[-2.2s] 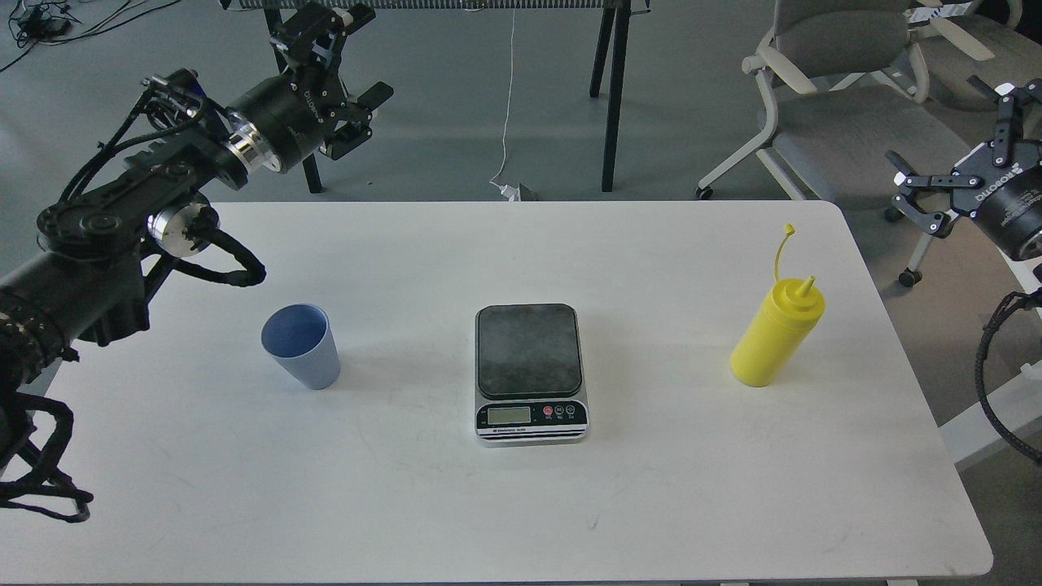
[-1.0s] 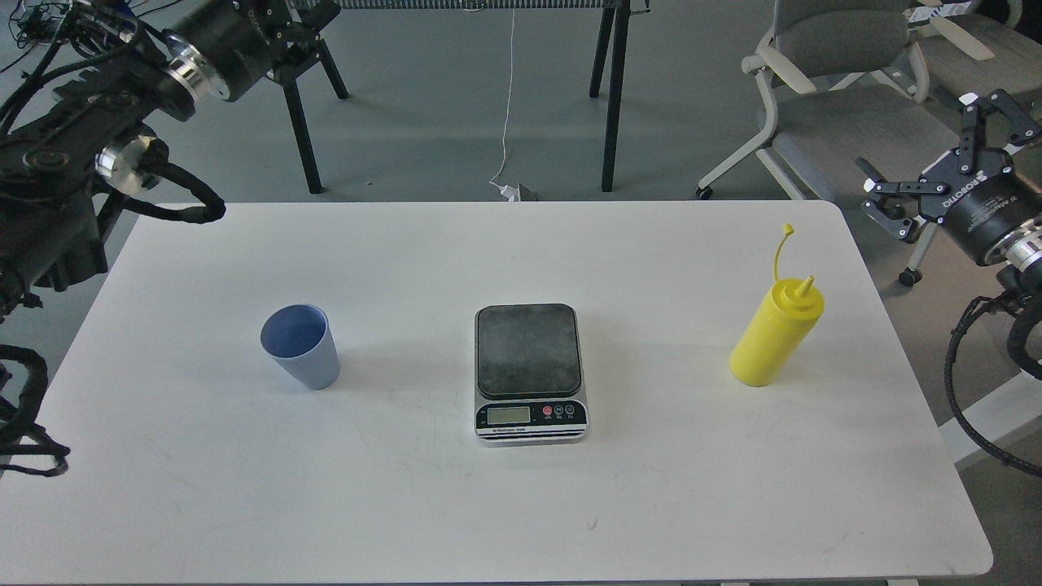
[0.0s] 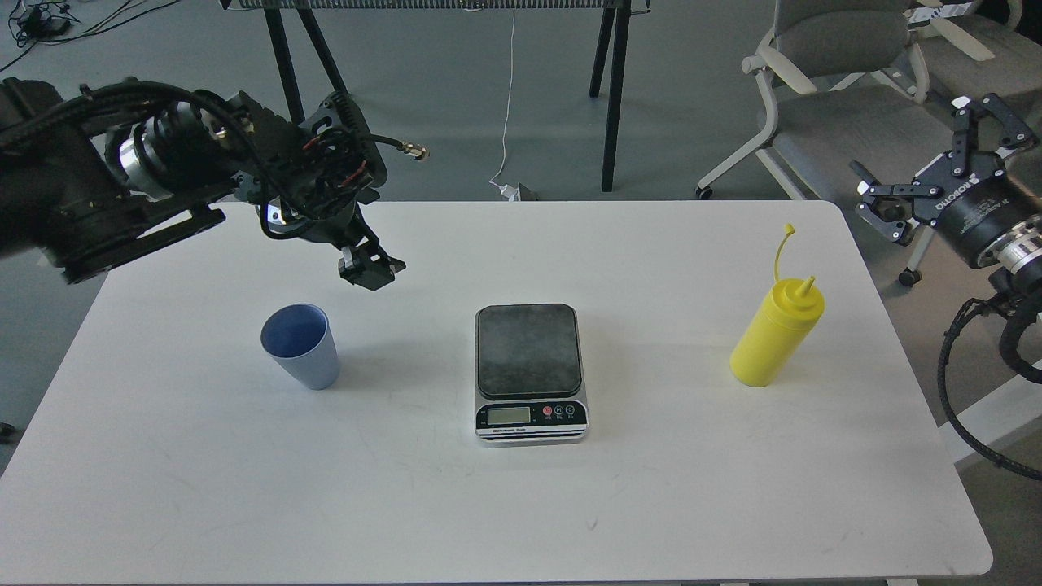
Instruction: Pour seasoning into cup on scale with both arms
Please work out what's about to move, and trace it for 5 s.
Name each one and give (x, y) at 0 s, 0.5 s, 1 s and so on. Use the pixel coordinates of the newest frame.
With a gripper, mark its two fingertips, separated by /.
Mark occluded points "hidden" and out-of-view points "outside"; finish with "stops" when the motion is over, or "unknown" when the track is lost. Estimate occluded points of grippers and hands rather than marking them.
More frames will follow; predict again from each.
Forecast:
robot's left gripper: (398, 273)/(377, 208) (328, 300)/(308, 237) (296, 326)/(278, 263) (277, 331)/(257, 272) (301, 335)/(281, 279) (307, 334)/(289, 288) (306, 329)/(294, 296) (303, 324)/(296, 305) (300, 324)/(299, 322) (291, 317)/(291, 317) (292, 315)/(292, 315)
robot's right gripper: (935, 93)/(861, 158) (925, 101)/(853, 165) (924, 104)/(852, 167) (922, 112)/(851, 174) (923, 113)/(852, 175) (924, 116)/(853, 178) (926, 119)/(855, 180) (925, 121)/(854, 183) stops

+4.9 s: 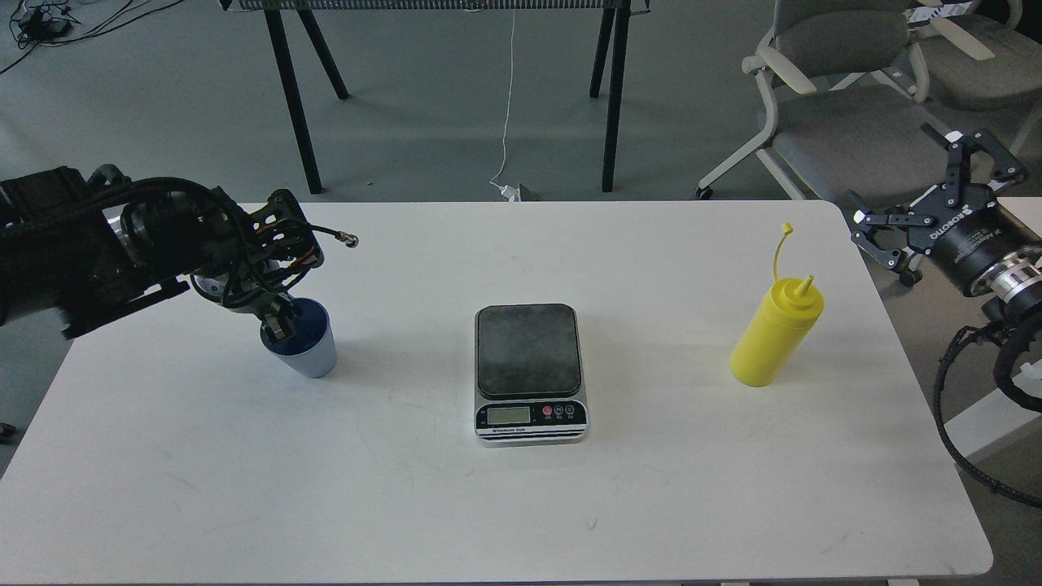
blue cup: (300, 337) (298, 319) (327, 272) (415, 280) (488, 309) (532, 328) (529, 331) (531, 334) (533, 327) (539, 324) (543, 319)
robot's left gripper: (292, 317)/(292, 317) (294, 302)/(294, 302) (322, 256)/(322, 256) (481, 264)/(481, 264) (527, 298)/(527, 298) (533, 306)/(533, 305) (530, 311)/(530, 305) (529, 316)/(528, 307) (528, 308)/(527, 296) (531, 313)/(528, 293) (536, 308)/(530, 281)

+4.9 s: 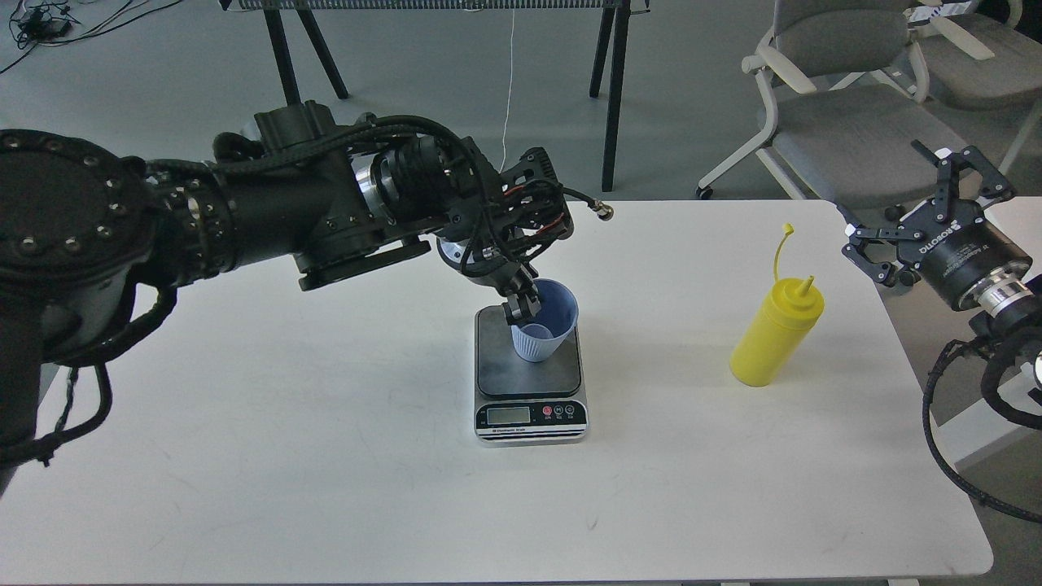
robot's left gripper: (536, 307)/(530, 282) (538, 286)/(527, 254) (558, 200)/(522, 167) (460, 16)/(419, 36) (316, 9)/(305, 58) (302, 47)/(298, 98) (305, 85)/(299, 133) (305, 95)/(297, 143) (309, 107)/(301, 154) (303, 118)/(295, 165) (304, 119)/(296, 165)
robot's right gripper: (919, 144)/(848, 202) (917, 145)/(847, 202) (951, 105)/(870, 163) (956, 100)/(874, 159) (970, 103)/(888, 163) outside outside/(987, 216) (971, 327)/(891, 339) (923, 347)/(847, 363) (871, 328)/(800, 347) (839, 344)/(772, 364)

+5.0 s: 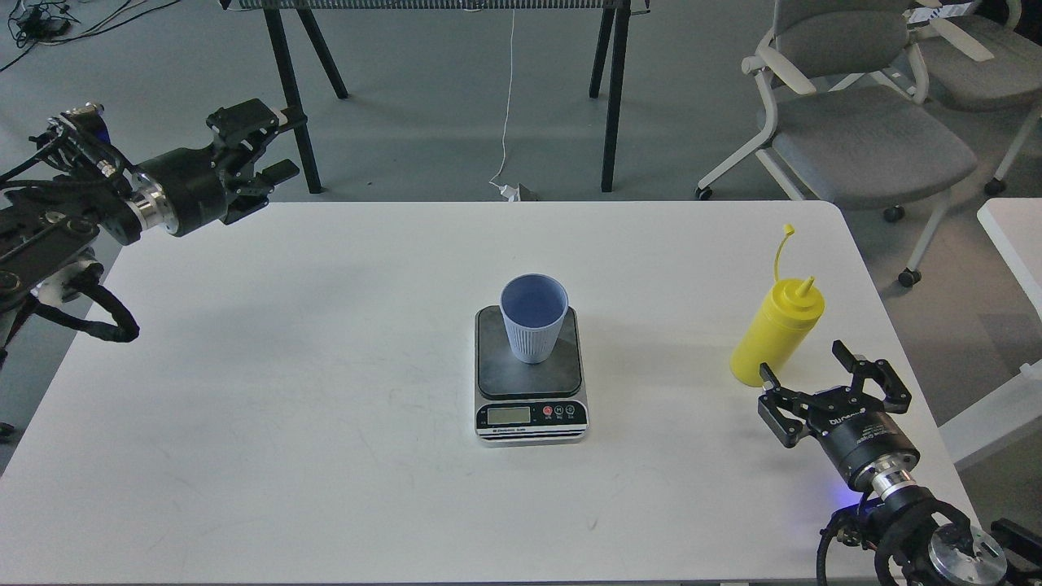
yellow squeeze bottle: (777, 330) (777, 330) (777, 330) (771, 328) (771, 288) (741, 127) (647, 43) (605, 100) (563, 157) (557, 156) (557, 108)
robot's right gripper: (838, 345)/(771, 364) (825, 337)/(758, 355) (816, 322)/(750, 340) (784, 309)/(753, 317) (762, 288)/(761, 288) outside (606, 50)/(606, 51) (547, 150)/(548, 151) (541, 172)/(542, 172) (542, 170)/(543, 170) (537, 123)/(538, 124)

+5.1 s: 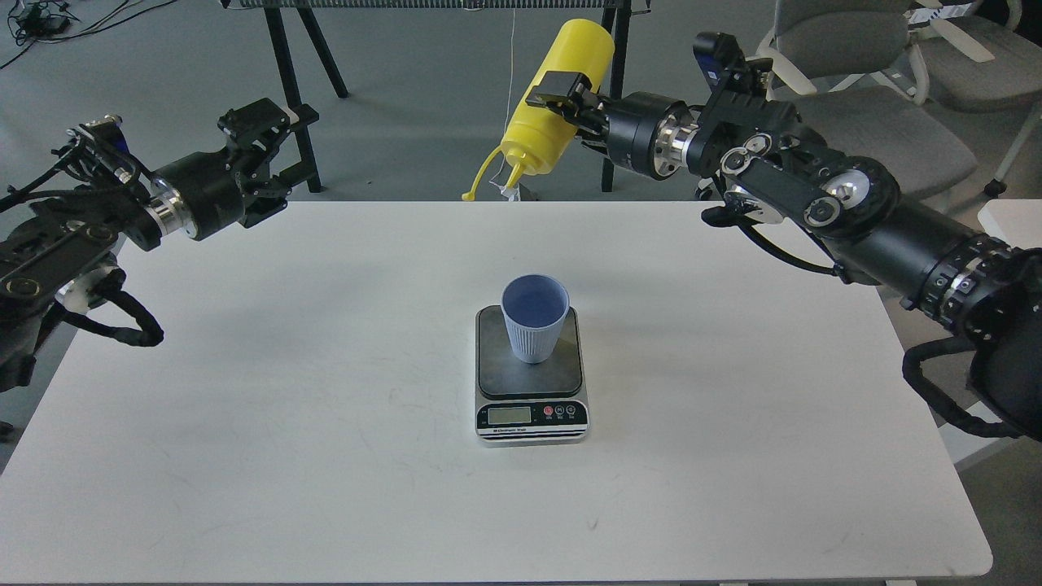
yellow squeeze bottle: (557, 101) hidden hidden (892, 170) (831, 253) (803, 291) (785, 302) (779, 307) (776, 319) stops
robot's left gripper: (317, 116)/(313, 166) (322, 118)/(317, 168) (345, 129)/(339, 177) stops
robot's right gripper: (540, 87)/(541, 88) outside outside (904, 173)/(903, 172) (823, 248)/(821, 248) (810, 277)/(802, 276) (797, 285)/(770, 285) (810, 288)/(755, 289) (800, 308)/(742, 310) (822, 333)/(763, 334) (827, 359)/(766, 362)

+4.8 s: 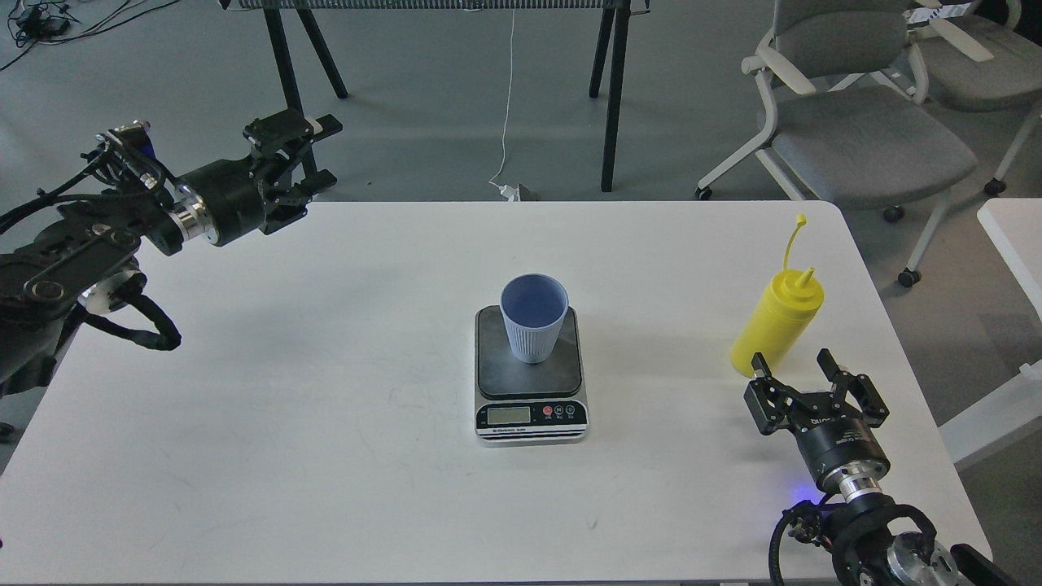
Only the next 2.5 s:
robot's left gripper: (339, 126)/(334, 175) (339, 122)/(334, 171) (340, 73)/(336, 125) outside/(342, 58) (309, 7)/(318, 71) outside/(286, 57)
robot's right gripper: (823, 354)/(763, 356) (906, 353)/(835, 361) outside/(1011, 160) outside/(934, 48) (924, 24)/(834, 84) (936, 79)/(851, 133)

